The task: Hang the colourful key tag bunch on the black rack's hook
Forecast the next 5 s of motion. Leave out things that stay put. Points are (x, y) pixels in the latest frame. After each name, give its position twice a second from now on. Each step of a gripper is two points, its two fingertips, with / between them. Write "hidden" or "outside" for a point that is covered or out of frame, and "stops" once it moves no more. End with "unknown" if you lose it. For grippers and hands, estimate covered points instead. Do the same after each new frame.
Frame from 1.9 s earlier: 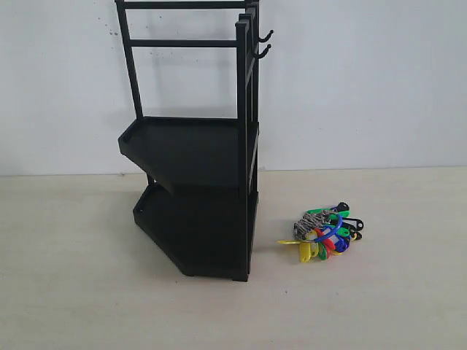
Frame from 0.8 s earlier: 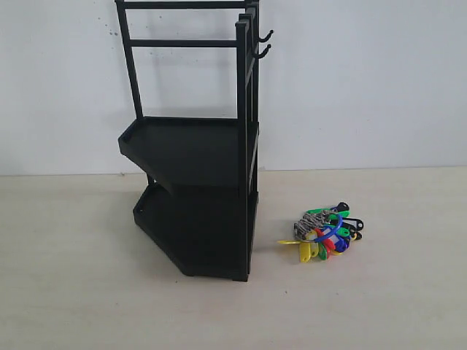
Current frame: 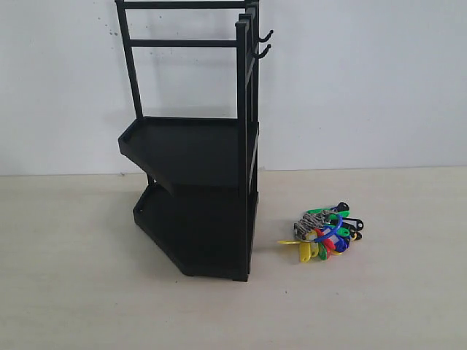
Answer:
colourful key tag bunch: (325, 233) (325, 233) (325, 233) (325, 233) (325, 233) (325, 233) (319, 233) (316, 230) (315, 229) (317, 228) (317, 202)
robot's right gripper: outside outside outside outside (349, 216)/(354, 220) (324, 215)/(352, 238) (308, 212)/(333, 233) (319, 214)/(326, 220) (318, 219)/(332, 231) (323, 224)/(326, 227) (328, 183)/(330, 184)

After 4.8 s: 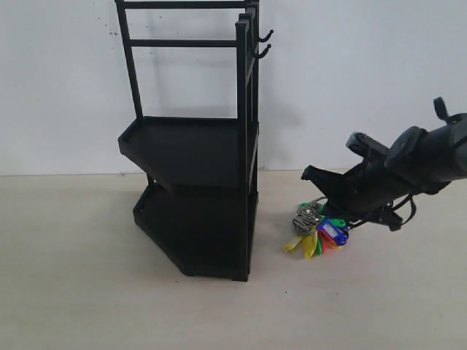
colourful key tag bunch: (318, 227) (316, 165) (369, 95) (369, 112) (358, 117) (353, 101) (351, 96) (347, 99) (347, 108) (330, 115) (298, 101)
robot's right gripper: (325, 211)/(327, 212) (338, 134)/(340, 135) (403, 42)/(407, 42) (408, 58)/(412, 58) (395, 61)/(398, 61) (383, 50)/(386, 49) (379, 36)/(382, 36) (373, 45)/(376, 45) (384, 63)/(387, 63) (345, 64)/(348, 63) (330, 57)/(334, 56)

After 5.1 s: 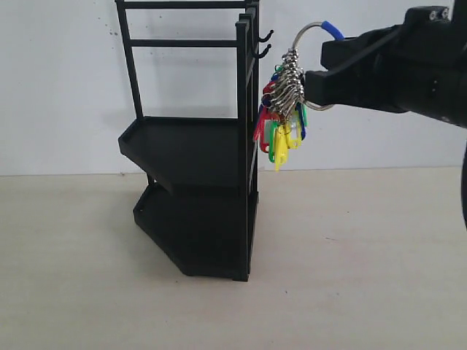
colourful key tag bunch: (291, 98) (310, 102) (299, 94) (271, 91) (263, 103) (255, 114) (251, 121) (254, 122) stops
robot's right gripper: (324, 53)/(327, 52) (344, 60)/(347, 59) (322, 47)/(325, 46) (282, 42)/(285, 40) (272, 63)/(275, 62) (256, 60)/(297, 38) outside outside outside outside outside

